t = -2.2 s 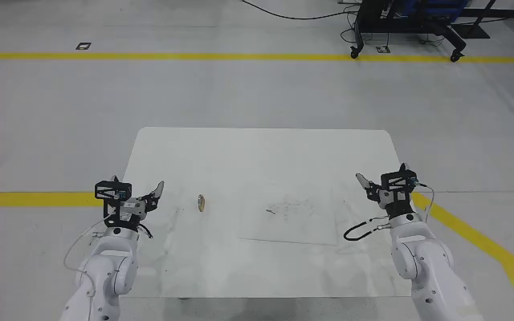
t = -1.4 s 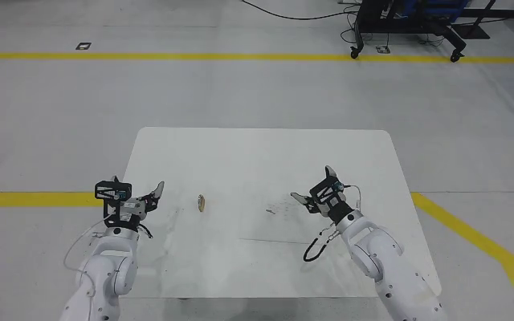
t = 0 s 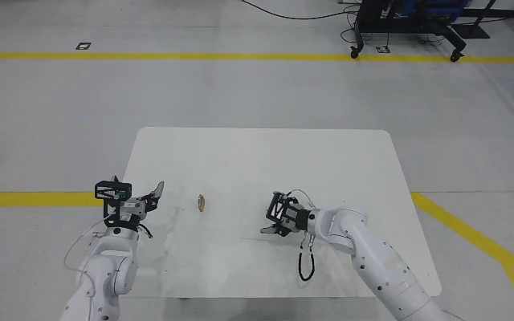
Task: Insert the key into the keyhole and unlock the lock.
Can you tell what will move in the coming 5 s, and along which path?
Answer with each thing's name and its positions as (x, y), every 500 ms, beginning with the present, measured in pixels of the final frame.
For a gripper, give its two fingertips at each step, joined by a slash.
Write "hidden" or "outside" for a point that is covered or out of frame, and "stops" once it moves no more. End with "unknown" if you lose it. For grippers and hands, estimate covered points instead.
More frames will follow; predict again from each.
robot's left gripper: (116, 179)/(168, 185) (116, 179)/(168, 185) (116, 179)/(168, 185) (116, 179)/(168, 185) (134, 167)/(185, 180) (214, 152)/(247, 186) (224, 161)/(249, 196) (224, 163)/(248, 198) (224, 160)/(249, 194) (201, 149)/(239, 182) (201, 151)/(239, 180)
robot's right gripper: (261, 234)/(277, 193) (264, 218)/(271, 202) (265, 210)/(265, 210) (265, 202)/(265, 202) (266, 202)/(266, 202) (266, 202)/(266, 202) (266, 202)/(266, 202) (266, 202)/(266, 202) (266, 202)/(266, 202) (266, 202)/(266, 202) (267, 185)/(267, 185)

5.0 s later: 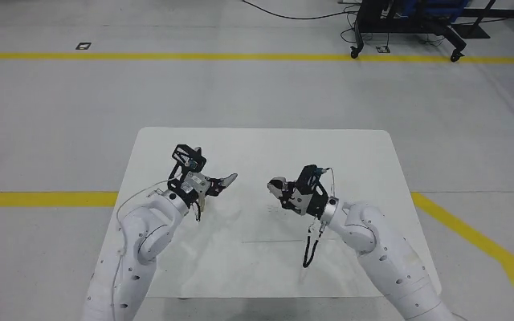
small silver key: (271, 191) (271, 190) (266, 170) (266, 173) (260, 173) (257, 175) (255, 176) (260, 171) (251, 179) (248, 180) (247, 181)
robot's left gripper: (201, 151)/(239, 180) (210, 159)/(242, 185) (199, 149)/(208, 174) (227, 165)/(256, 204) (229, 163)/(260, 200) (233, 164)/(258, 192) (235, 164)/(252, 182) (217, 157)/(247, 189) (229, 167)/(218, 178) (234, 174)/(231, 179) (243, 180)/(242, 186)
robot's right gripper: (267, 185)/(267, 185) (267, 183)/(268, 182) (265, 169)/(265, 169) (265, 165)/(265, 165) (259, 168)/(259, 168) (256, 171)/(255, 171) (257, 172)/(257, 172) (262, 169)/(262, 169) (253, 176)/(253, 176) (250, 176)/(250, 176) (248, 178)/(248, 178)

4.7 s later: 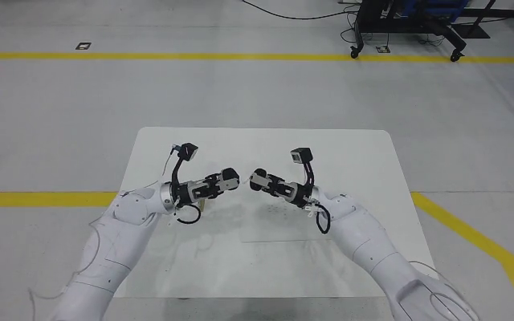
small silver key: (248, 180) (247, 182) (244, 179) (241, 176) (235, 170) (243, 195) (248, 202) (251, 203) (255, 197) (270, 186) (278, 181)
robot's left gripper: (238, 176)/(237, 182) (244, 180)/(244, 185) (246, 184)/(246, 184) (243, 179)/(243, 179) (232, 171)/(232, 171) (241, 200)/(242, 200) (248, 206)/(248, 206) (249, 205)/(249, 205) (249, 200)/(249, 202) (237, 191)/(245, 209) (237, 190)/(245, 209)
robot's right gripper: (250, 177)/(250, 177) (248, 179)/(247, 179) (247, 180)/(247, 180) (249, 182)/(245, 179) (258, 186)/(248, 179) (264, 194)/(263, 184) (253, 204)/(253, 199) (253, 203)/(253, 199) (251, 201)/(251, 201) (279, 179)/(279, 179) (279, 180)/(279, 179)

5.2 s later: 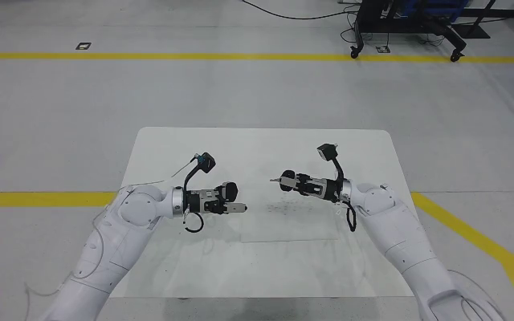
small silver key: (278, 181) (278, 181) (278, 181) (278, 181) (278, 181) (278, 181) (278, 181) (278, 181) (267, 175) (247, 172) (237, 172)
brass padlock: hidden hidden (202, 203) (202, 203) (202, 203) (203, 202) (206, 199) (219, 185) (225, 186) (233, 187) (235, 187)
robot's left gripper: (237, 190)/(245, 209) (237, 190)/(245, 209) (223, 175)/(233, 195) (175, 183)/(211, 208) (189, 188)/(215, 207) (198, 194)/(212, 204) (204, 199)/(204, 199) (218, 182)/(218, 182) (221, 178)/(221, 179) (234, 184)/(234, 184) (231, 180)/(231, 180)
robot's right gripper: (279, 180)/(279, 179) (279, 180)/(279, 179) (279, 180)/(279, 179) (279, 180)/(279, 179) (279, 180)/(279, 179) (279, 180)/(279, 179) (279, 180)/(279, 179) (279, 180)/(279, 179) (274, 179)/(274, 179) (244, 170)/(244, 170) (243, 165)/(242, 165)

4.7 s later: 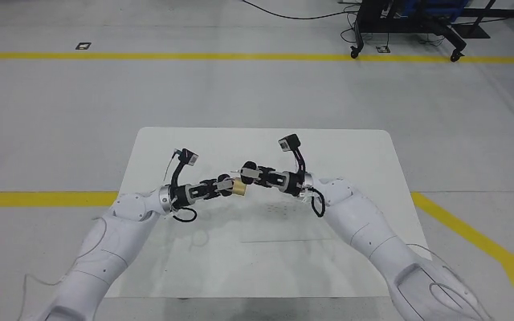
small silver key: (239, 172) (236, 172) (235, 172) (243, 169) (250, 167) (251, 171) (253, 165) (263, 164) stops
brass padlock: (236, 186) (234, 187) (228, 188) (220, 182) (228, 171) (232, 163) (240, 165) (247, 162) (249, 158) (250, 155) (250, 153)
robot's left gripper: (233, 182)/(233, 182) (234, 184)/(234, 184) (228, 180)/(228, 180) (228, 179)/(228, 179) (229, 164)/(229, 164) (236, 151)/(236, 150) (244, 163)/(244, 163) (252, 154)/(252, 154) (249, 145)/(249, 144) stops
robot's right gripper: (240, 171)/(240, 171) (248, 157)/(248, 157) (235, 175)/(235, 175) (240, 170)/(240, 170) (253, 167)/(253, 167) (253, 171)/(253, 171) (254, 168)/(254, 168) (268, 164)/(268, 165) (261, 170)/(261, 171) (261, 172)/(261, 172) (262, 165)/(262, 165)

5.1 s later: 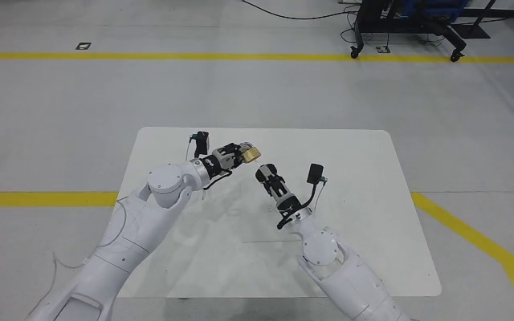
robot's right gripper: (261, 165)/(261, 165) (261, 164)/(261, 164) (258, 168)/(258, 168) (259, 169)/(259, 169) (260, 166)/(260, 166) (259, 158)/(263, 167) (260, 158)/(267, 176) (264, 160)/(254, 183) (258, 161)/(254, 173) (256, 165)/(256, 165) (260, 163)/(259, 164)

